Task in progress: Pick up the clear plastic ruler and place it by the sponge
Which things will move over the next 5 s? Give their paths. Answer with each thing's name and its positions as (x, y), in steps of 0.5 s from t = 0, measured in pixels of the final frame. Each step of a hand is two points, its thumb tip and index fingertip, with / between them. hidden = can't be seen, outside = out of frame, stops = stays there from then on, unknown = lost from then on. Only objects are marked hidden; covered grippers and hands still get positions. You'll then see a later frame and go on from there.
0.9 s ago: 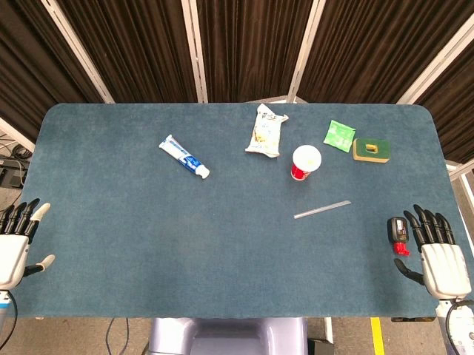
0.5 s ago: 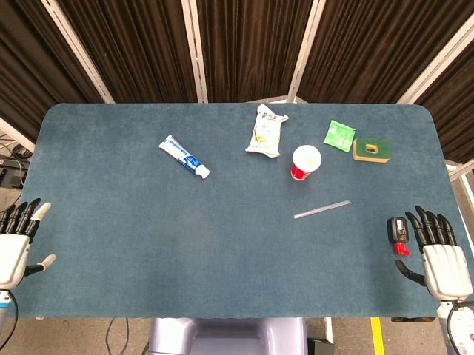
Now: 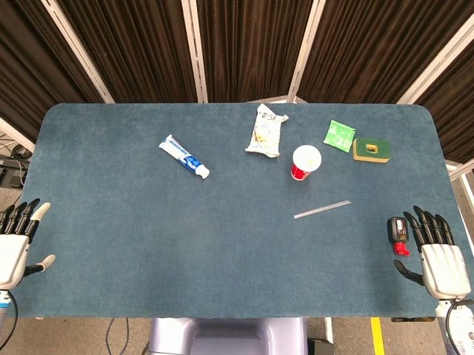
clear plastic straw: (322, 209) (322, 209) (322, 209) (322, 209) (322, 209) (322, 209) (322, 209) (321, 210) (318, 207) (331, 192) (339, 148)
right robot hand: (395, 260)/(404, 212) (382, 246)/(384, 216) (350, 223)/(349, 205) (330, 207)/(329, 196) (329, 210)/(328, 201) (324, 213)/(323, 204) (319, 214)/(318, 206) (315, 213)/(315, 208) (312, 210)/(312, 206) (325, 194)/(326, 188) (337, 153)/(339, 145)

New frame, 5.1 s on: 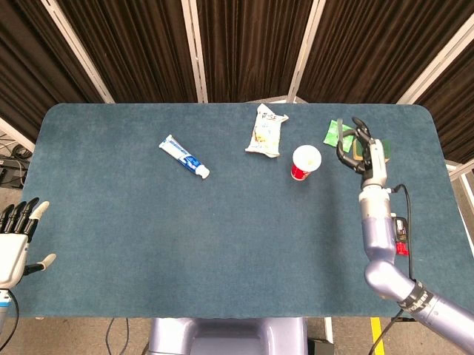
clear plastic straw: (340, 138) (323, 127) (322, 129) (323, 133) (327, 136) (329, 138) (330, 141) (324, 146) (311, 165) stops
right robot hand: (338, 144)/(341, 135) (321, 131)/(323, 124) (321, 132)/(322, 125) (321, 136)/(322, 129) (325, 139)/(327, 132) (327, 141)/(329, 134) (327, 144)/(329, 138) (322, 149)/(324, 143) (323, 152)/(326, 140) (331, 162)/(339, 139) (338, 178)/(353, 142)

